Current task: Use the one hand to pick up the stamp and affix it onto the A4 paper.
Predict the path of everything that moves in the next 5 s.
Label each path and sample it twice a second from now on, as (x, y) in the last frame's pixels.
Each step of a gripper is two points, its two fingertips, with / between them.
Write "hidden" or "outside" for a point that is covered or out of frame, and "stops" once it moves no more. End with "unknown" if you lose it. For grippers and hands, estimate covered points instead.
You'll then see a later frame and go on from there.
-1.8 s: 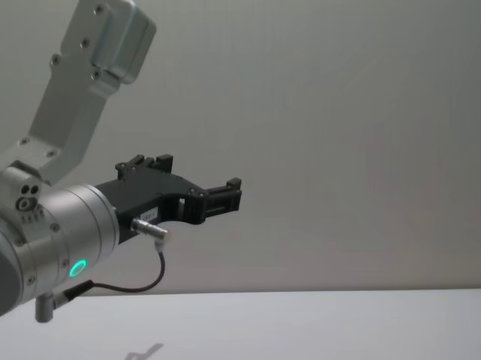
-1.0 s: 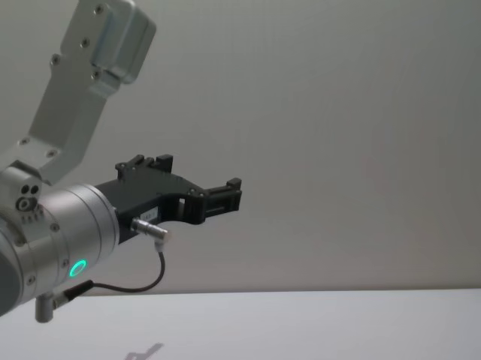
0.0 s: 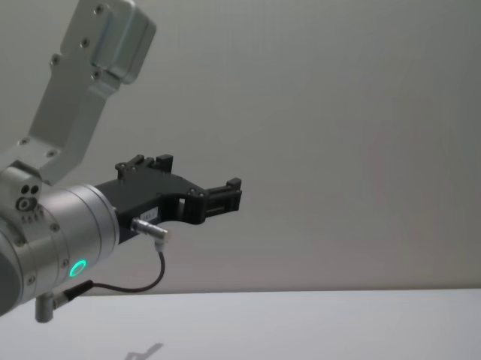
wooden stamp: hidden hidden hidden hidden hidden hidden (470, 252) (424, 271) (370, 319) (340, 347) hidden
right gripper: outside outside outside outside outside outside (463, 248)/(479, 239) (413, 266)/(434, 256) (358, 317)/(377, 304) (330, 349)/(346, 333) outside

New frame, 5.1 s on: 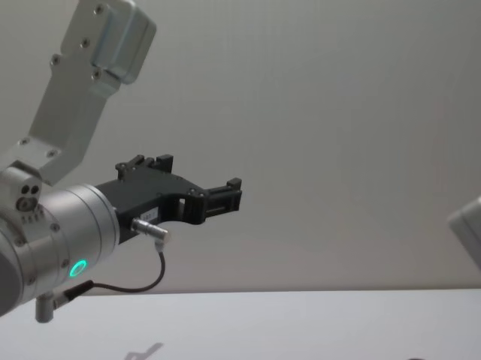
wooden stamp: hidden hidden hidden hidden hidden hidden hidden hidden hidden (339, 346) (367, 299)
right gripper: outside outside outside outside outside outside outside outside outside (328, 348)/(346, 334) (357, 297)/(376, 284)

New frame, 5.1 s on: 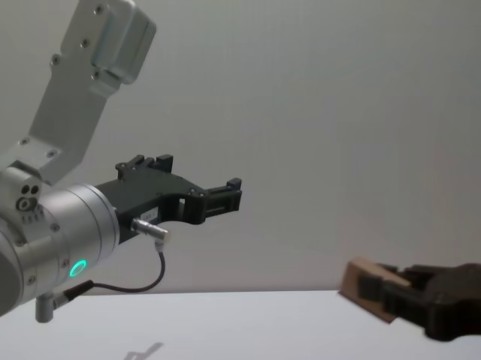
wooden stamp: (373, 290) (458, 289) hidden hidden hidden hidden hidden hidden hidden hidden hidden
right gripper: (363, 286)/(382, 274) (447, 286)/(465, 275) outside outside outside outside outside outside outside outside outside

